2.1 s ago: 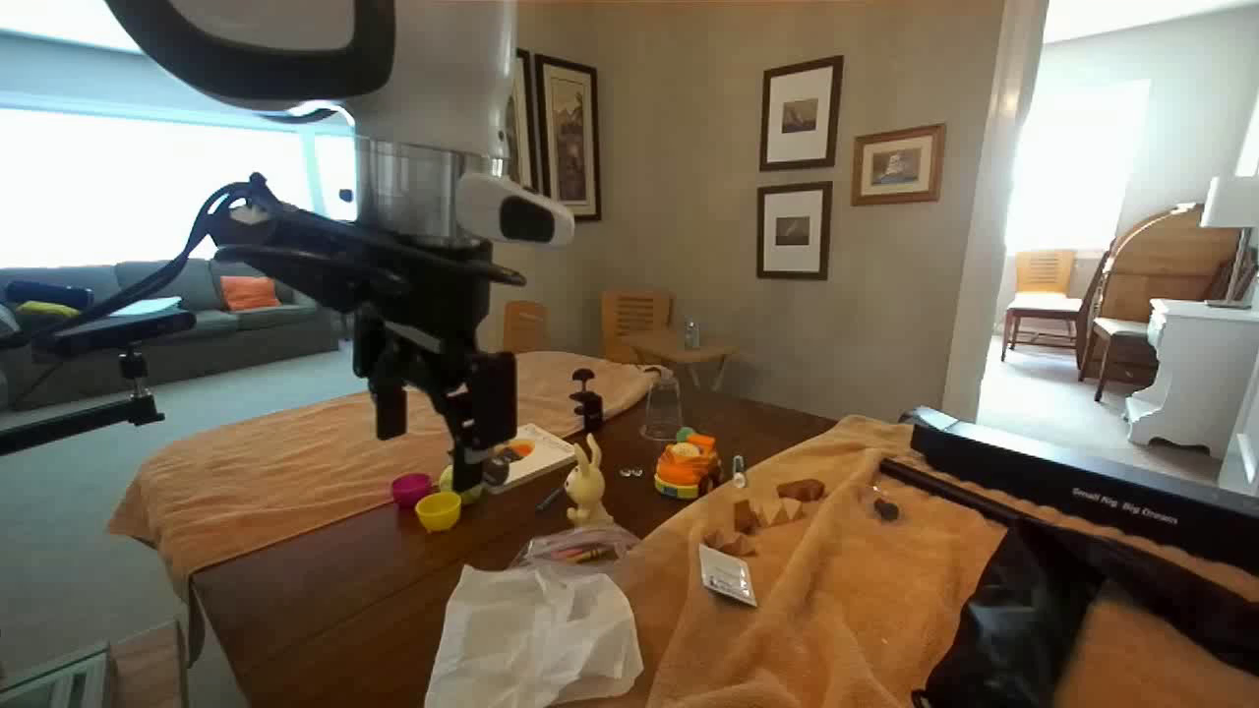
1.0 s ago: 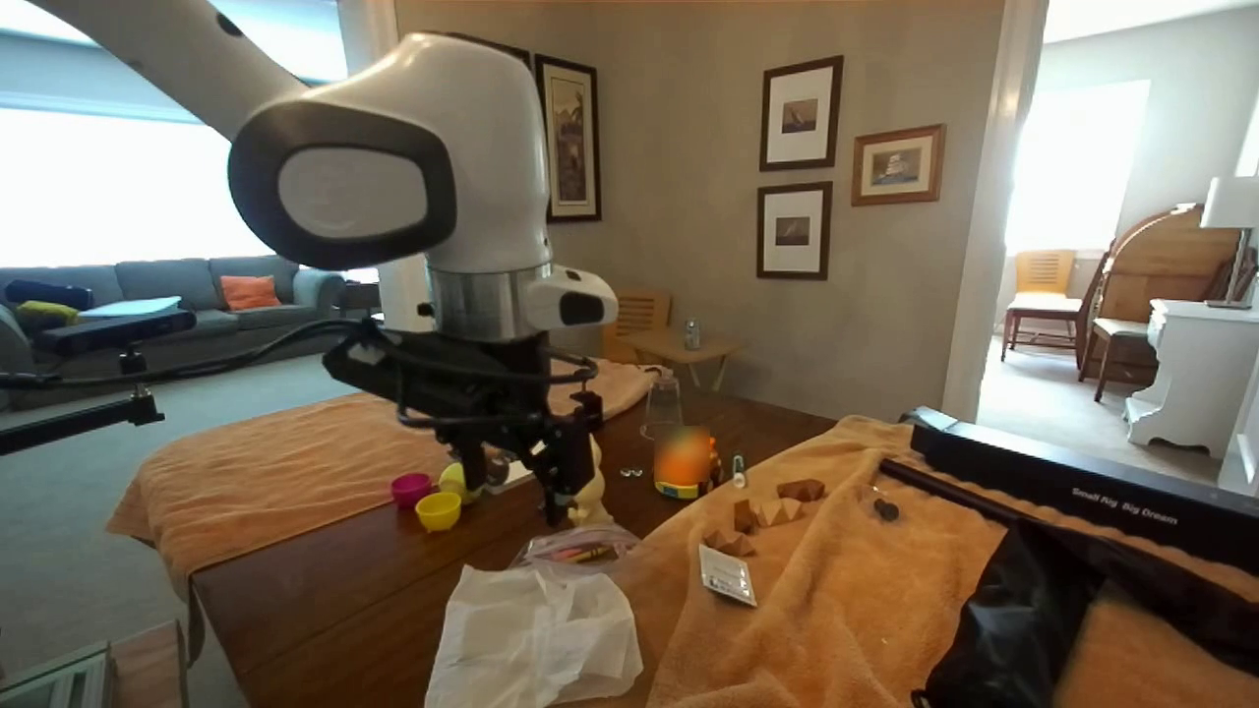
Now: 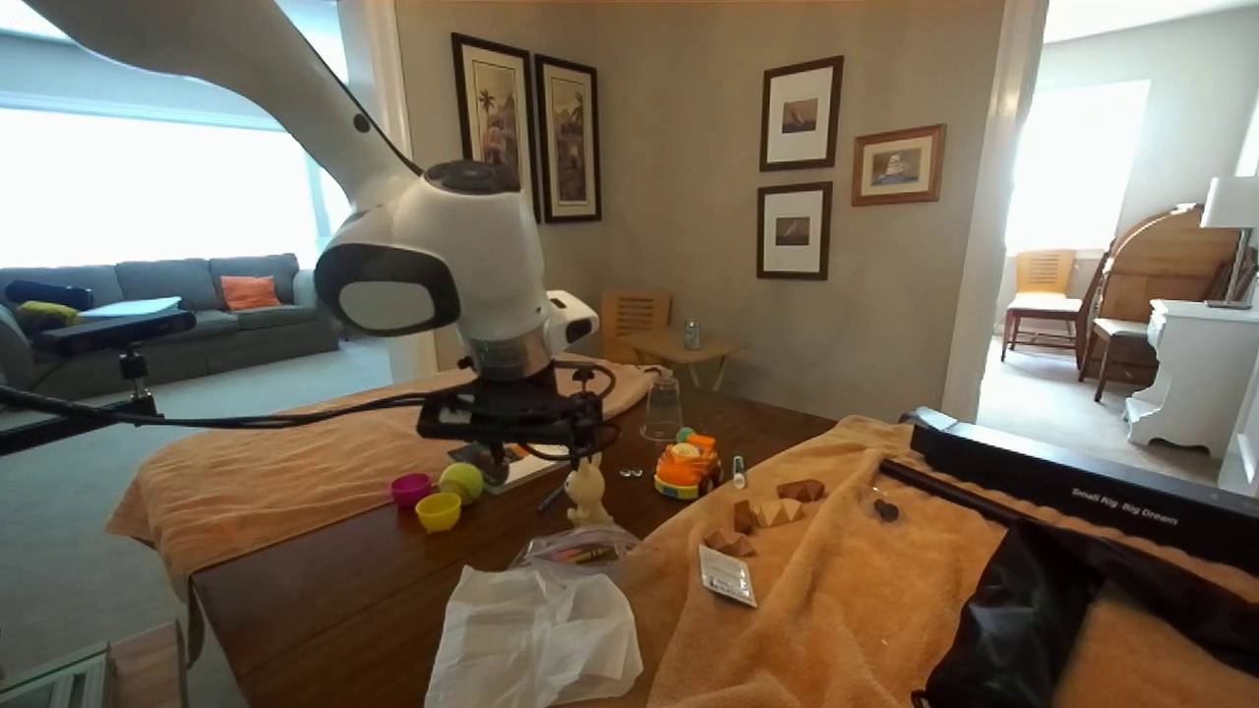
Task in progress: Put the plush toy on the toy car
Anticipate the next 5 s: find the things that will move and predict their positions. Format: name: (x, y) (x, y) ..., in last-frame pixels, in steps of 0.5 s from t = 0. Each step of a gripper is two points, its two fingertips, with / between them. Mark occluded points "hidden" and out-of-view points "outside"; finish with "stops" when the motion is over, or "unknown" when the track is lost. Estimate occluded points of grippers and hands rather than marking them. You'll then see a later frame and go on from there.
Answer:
cream plush bunny: (586, 486) (586, 486) (586, 486) (586, 486) (586, 486) (586, 486) (587, 487) (590, 461) (602, 416) (625, 370) (650, 347)
gripper: (572, 465)/(503, 461) (604, 456)/(537, 459) (610, 463)/(543, 466) (606, 464)/(540, 467) (606, 468)/(541, 471) (614, 477)/(552, 481) (602, 491)/(567, 493) (593, 469)/(572, 471) (594, 415)/(582, 417) (626, 360)/(616, 363) (657, 336)/(647, 337)

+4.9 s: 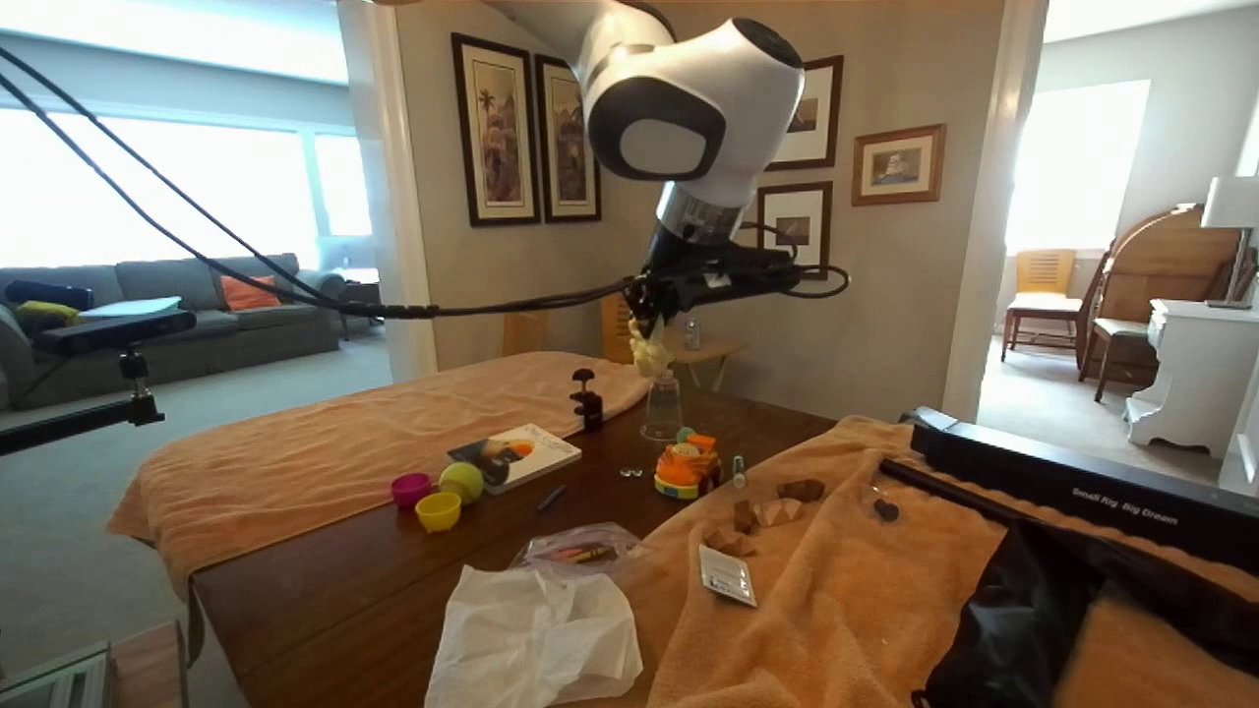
cream plush bunny: (649, 346) (652, 351) (640, 347) (672, 364) (693, 364) (683, 375) (671, 387) (679, 400) (689, 407) stops
gripper: (654, 336)/(645, 337) (658, 338)/(649, 339) (647, 335)/(639, 336) (681, 355)/(674, 356) (706, 357)/(700, 359) (692, 368)/(686, 371) (677, 386)/(673, 388) (683, 397)/(680, 401) (692, 402)/(690, 406) (696, 405)/(694, 410) (695, 414)/(693, 419)

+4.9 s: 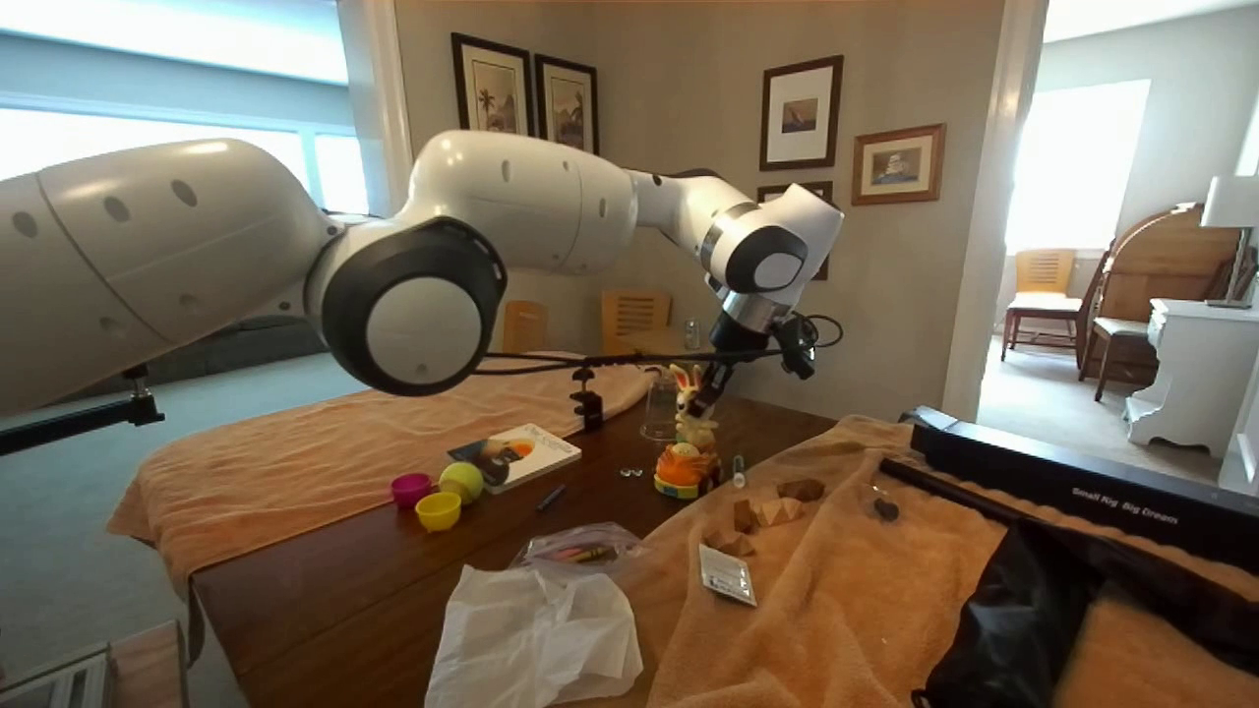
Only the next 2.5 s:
cream plush bunny: (692, 415) (687, 417) (661, 415) (653, 421) (646, 426) (639, 431)
gripper: (696, 414)/(694, 418) (691, 415)/(689, 420) (692, 409)/(687, 424) (705, 370)/(697, 398) (692, 341)/(687, 361) (644, 327)/(654, 340)

